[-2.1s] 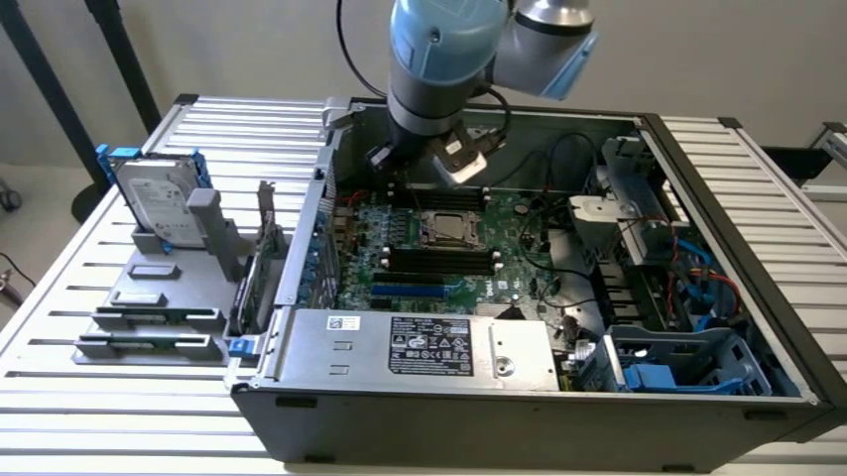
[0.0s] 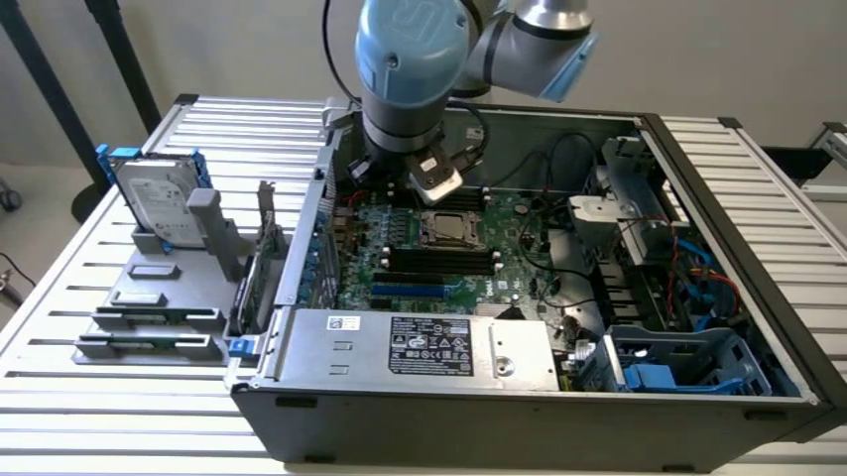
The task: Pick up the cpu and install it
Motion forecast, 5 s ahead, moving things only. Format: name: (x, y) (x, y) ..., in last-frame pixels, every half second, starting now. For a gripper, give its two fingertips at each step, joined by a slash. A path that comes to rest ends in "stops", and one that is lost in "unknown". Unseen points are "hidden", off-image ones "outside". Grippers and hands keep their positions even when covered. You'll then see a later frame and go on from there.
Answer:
metal CPU socket lever: (414, 196) (414, 196) (417, 194) (424, 194) (436, 197) stops
gripper: (394, 178)/(395, 178) (397, 177)/(397, 177) (404, 177)/(404, 177) (413, 177)/(413, 177) (424, 177)/(424, 177) (429, 180)/(429, 180) (429, 185)/(430, 185) (432, 189)/(432, 189) (430, 193)/(430, 193) (426, 197)/(427, 197) (425, 199)/(425, 198)

